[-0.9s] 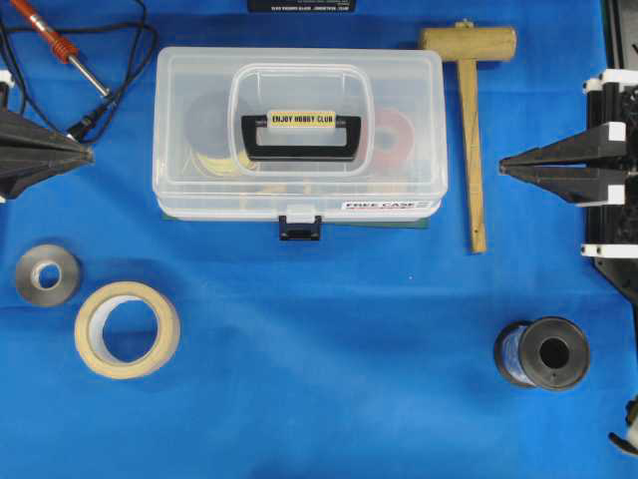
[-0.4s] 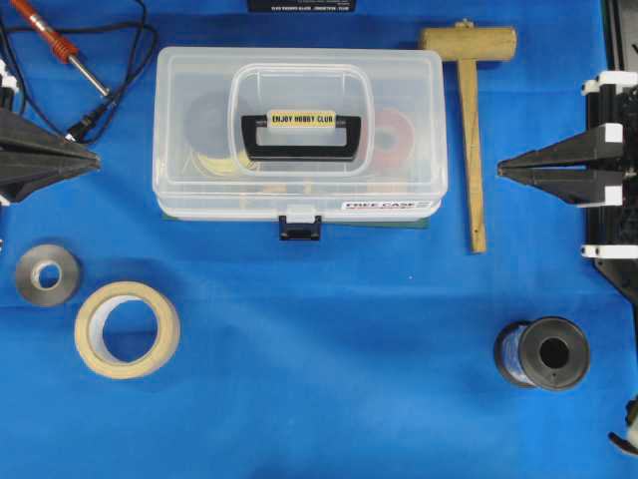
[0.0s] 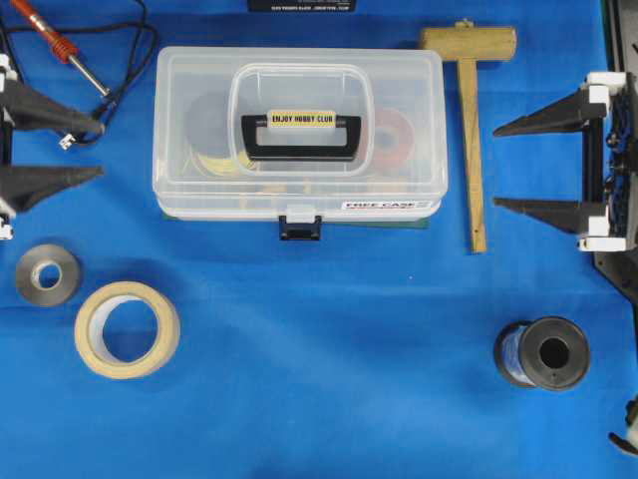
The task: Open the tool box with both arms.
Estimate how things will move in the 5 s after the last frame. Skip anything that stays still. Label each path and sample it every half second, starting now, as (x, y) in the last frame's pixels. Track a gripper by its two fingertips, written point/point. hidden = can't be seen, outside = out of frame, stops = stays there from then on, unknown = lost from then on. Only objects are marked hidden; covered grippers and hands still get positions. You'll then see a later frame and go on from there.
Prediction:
clear plastic tool box: (299, 135) (299, 135) (299, 135) (299, 135) (299, 135) (299, 133) (300, 127) (300, 125) (301, 118) (301, 112) (301, 109)
robot's left gripper: (89, 126)/(87, 179) (101, 120)/(100, 200) (113, 125)/(121, 194) (129, 119)/(137, 189) (151, 116)/(161, 183) (149, 111)/(159, 179) (136, 84)/(150, 153) (134, 67)/(151, 136) (128, 30)/(150, 99) outside/(145, 49) outside/(145, 12)
robot's right gripper: (503, 213)/(502, 128) (495, 198)/(501, 121) (477, 185)/(490, 121) (451, 176)/(466, 112) (435, 176)/(449, 112) (435, 173)/(449, 108) (445, 162)/(459, 93) (446, 146)/(463, 78) (452, 104)/(477, 37) (458, 55)/outside (460, 3)/outside

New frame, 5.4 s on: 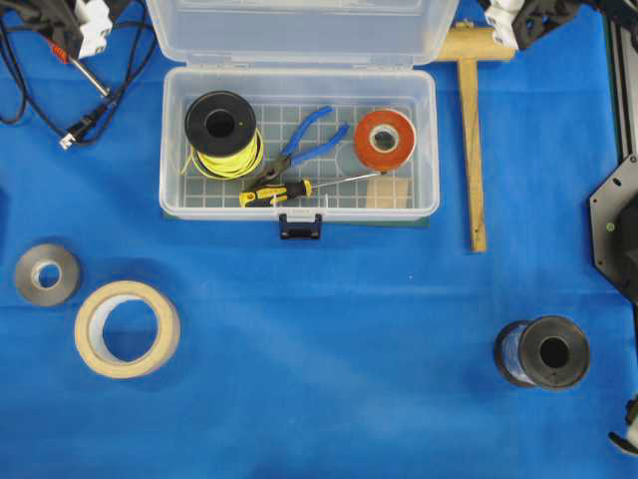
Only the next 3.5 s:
robot's left gripper: outside outside outside outside/(108, 13) (104, 76)/(113, 157) (98, 114)/(98, 196) (69, 128)/(67, 207) (67, 136)/(66, 211)
robot's right gripper: outside outside outside (487, 1)/outside (447, 165)/(459, 90) (458, 206)/(460, 129) (518, 217)/(522, 144) (517, 222)/(521, 153)

